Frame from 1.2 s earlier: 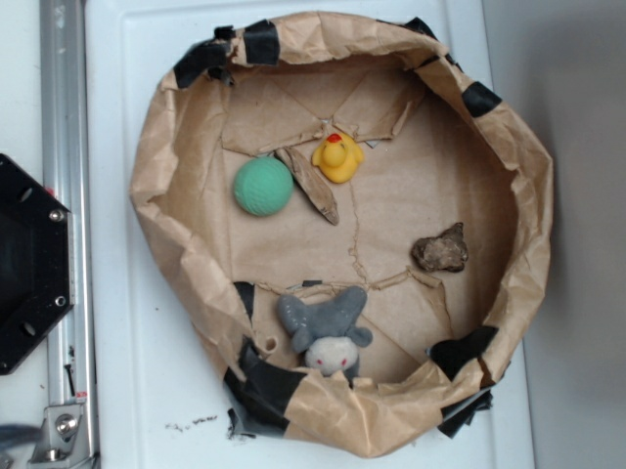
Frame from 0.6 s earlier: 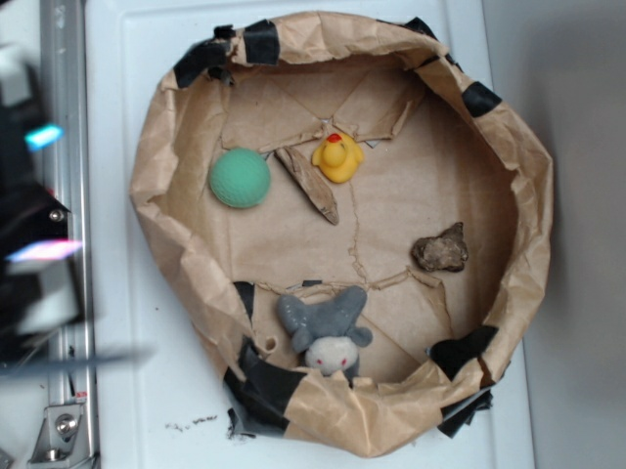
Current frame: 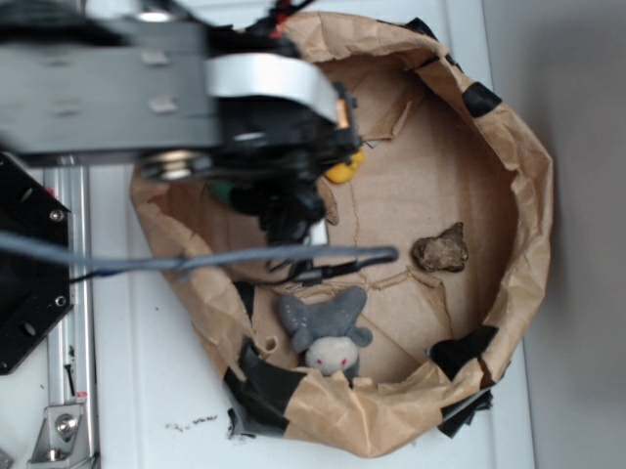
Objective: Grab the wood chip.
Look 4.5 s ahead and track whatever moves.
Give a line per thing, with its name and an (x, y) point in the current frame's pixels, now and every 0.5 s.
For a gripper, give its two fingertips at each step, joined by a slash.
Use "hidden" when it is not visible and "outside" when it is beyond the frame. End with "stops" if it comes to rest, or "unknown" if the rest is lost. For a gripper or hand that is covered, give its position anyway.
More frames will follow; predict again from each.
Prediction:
green rubber ball: (240, 178) (240, 178) (240, 178) (240, 178) (238, 175) (249, 173) (260, 172) (268, 201) (269, 215) (259, 209)
yellow rubber duck: (337, 157) hidden hidden (365, 159) (365, 159) (365, 159) (366, 160) (380, 155) (384, 155) (374, 160)
robot's right gripper: (298, 115)/(310, 220) (325, 140)/(335, 227) (346, 161)/(352, 245) (325, 154)/(318, 235) (296, 126)/(280, 208) (315, 126)/(298, 205) (334, 125)/(317, 202) (344, 136)/(334, 184) (339, 143)/(333, 182) (329, 142)/(324, 183)

